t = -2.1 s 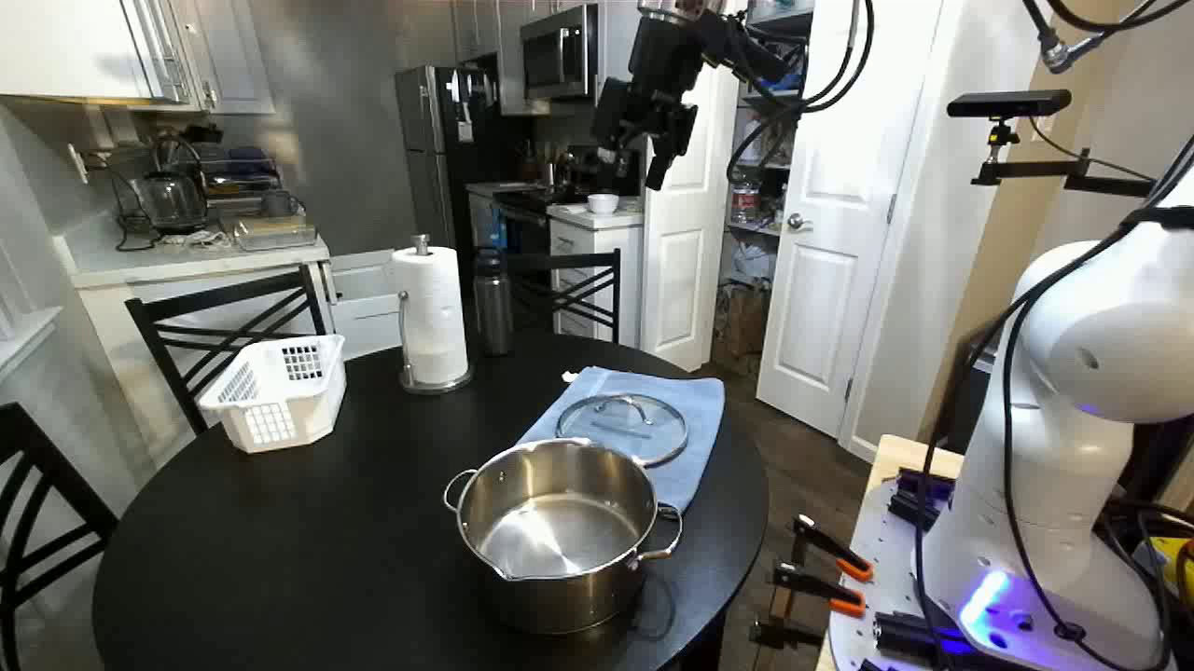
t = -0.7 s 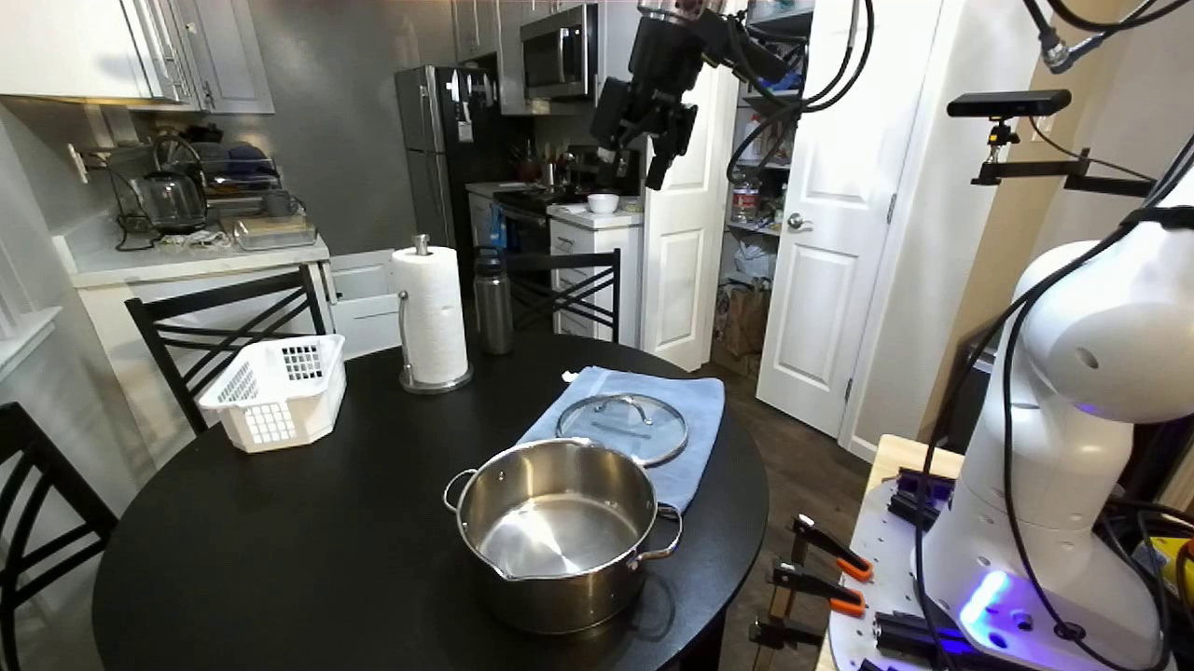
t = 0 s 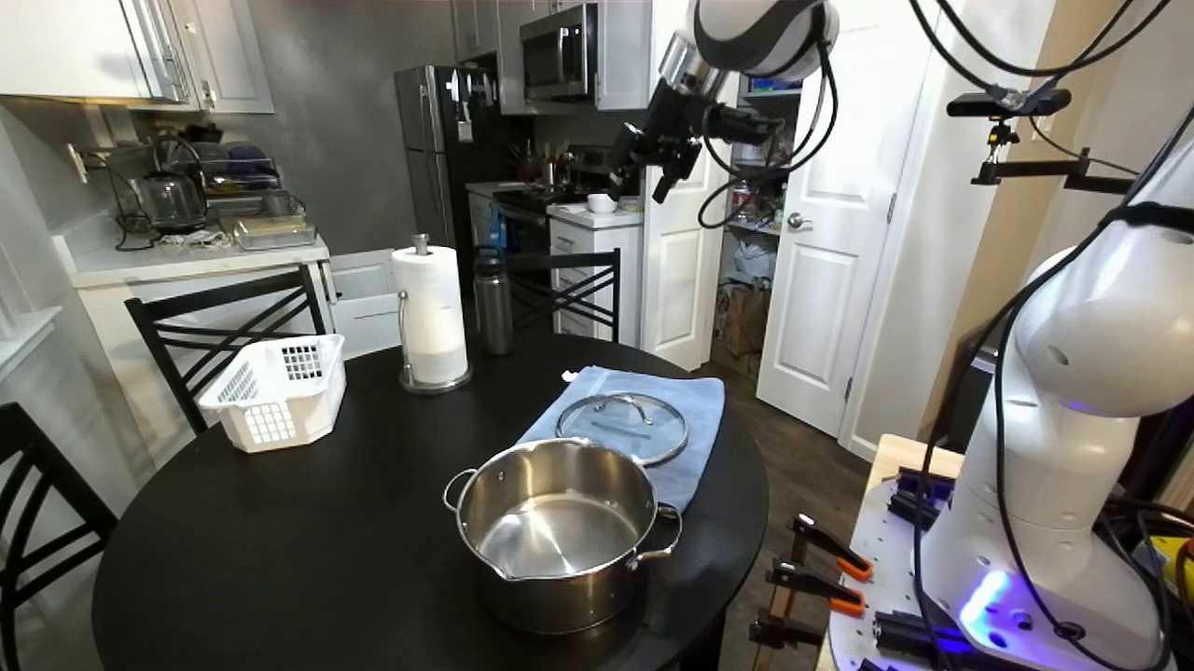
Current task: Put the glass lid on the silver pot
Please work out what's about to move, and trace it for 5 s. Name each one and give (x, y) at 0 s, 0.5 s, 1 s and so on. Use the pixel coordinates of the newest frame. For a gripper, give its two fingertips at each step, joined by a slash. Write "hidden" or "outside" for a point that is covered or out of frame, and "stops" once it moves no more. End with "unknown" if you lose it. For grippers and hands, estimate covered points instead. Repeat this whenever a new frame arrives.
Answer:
gripper: (655, 201)/(614, 199) (677, 325)/(641, 334) (673, 342)/(637, 350) (649, 322)/(616, 337) (640, 330)/(618, 355) (648, 361)/(629, 391) (645, 390)/(623, 415) (639, 387)/(621, 411) (636, 377)/(623, 402) (632, 380)/(621, 403) (628, 389)/(618, 407)

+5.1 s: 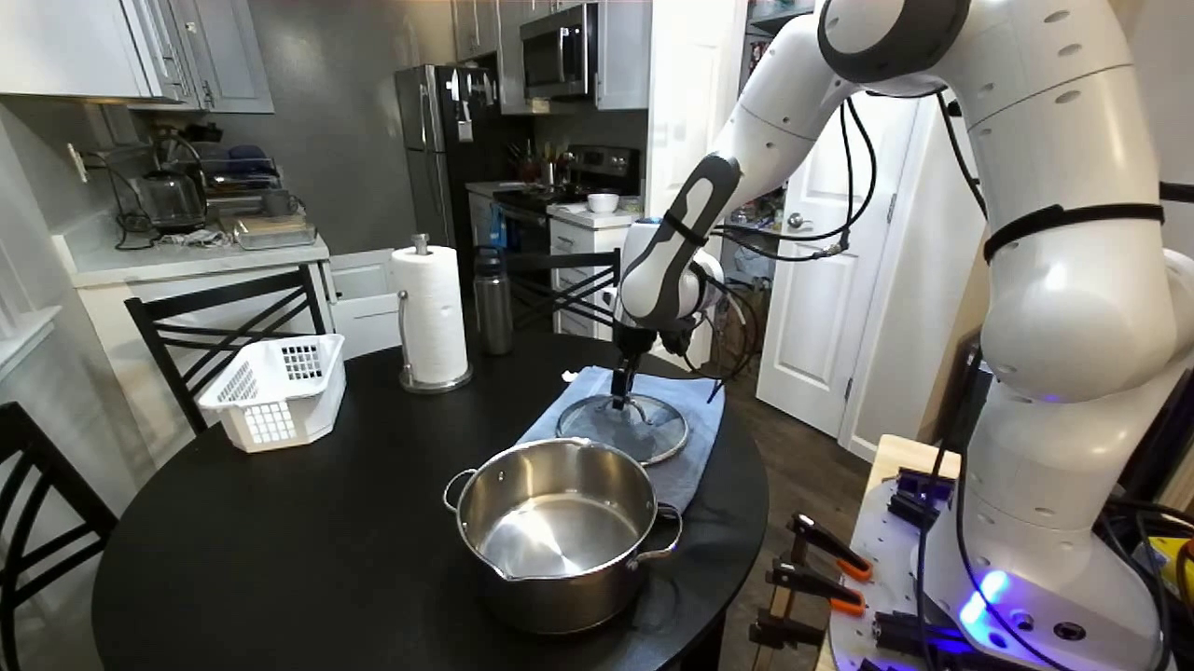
glass lid: (621, 429) (621, 427) (627, 414) (624, 382) (616, 352) (600, 373) (585, 400) (570, 430) (561, 454) (557, 474) (552, 493)
gripper: (626, 391)/(618, 408) (620, 403)/(617, 410) (626, 392)/(624, 396) (622, 361)/(619, 365) (615, 328)/(612, 333) (600, 337)/(597, 343) (573, 368)/(570, 374) (556, 392)/(553, 399) (560, 429)/(557, 436) (550, 462)/(547, 470) (547, 465)/(544, 473)

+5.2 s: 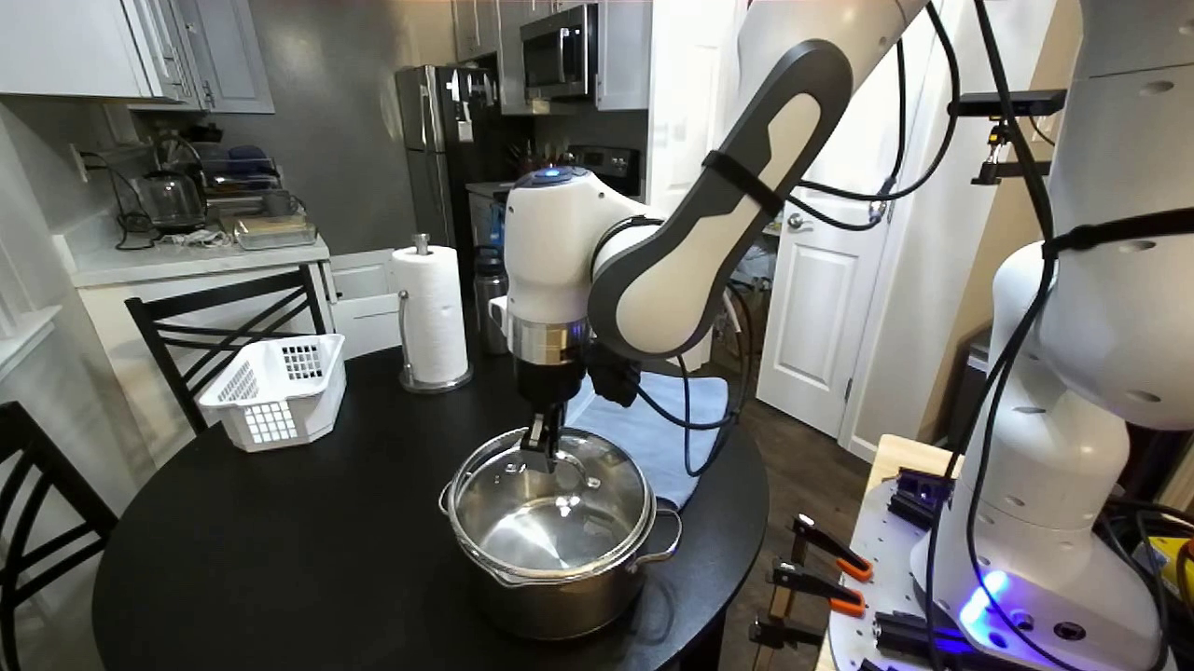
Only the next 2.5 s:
gripper: (549, 463)/(545, 472) (558, 456)/(555, 464) (558, 461)/(553, 468) (562, 459)/(553, 472) (567, 443)/(546, 477) (581, 421)/(554, 466)

